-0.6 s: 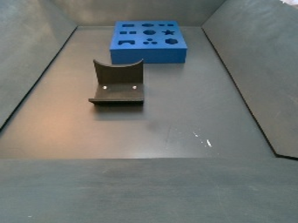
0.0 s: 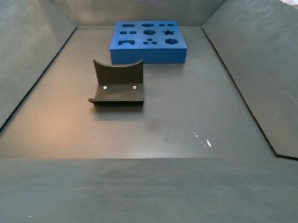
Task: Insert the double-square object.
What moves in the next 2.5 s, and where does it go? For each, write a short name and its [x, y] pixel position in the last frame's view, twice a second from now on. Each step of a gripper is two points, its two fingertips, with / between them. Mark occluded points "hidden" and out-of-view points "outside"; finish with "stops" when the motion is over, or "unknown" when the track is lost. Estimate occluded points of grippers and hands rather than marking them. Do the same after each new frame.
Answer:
purple double-square peg: hidden [143, 0] [136, 2] [130, 9] [127, 15] [129, 21]
robot gripper: outside outside outside [117, 12]/[138, 13] [117, 12]/[137, 14] [118, 19]/[138, 20]

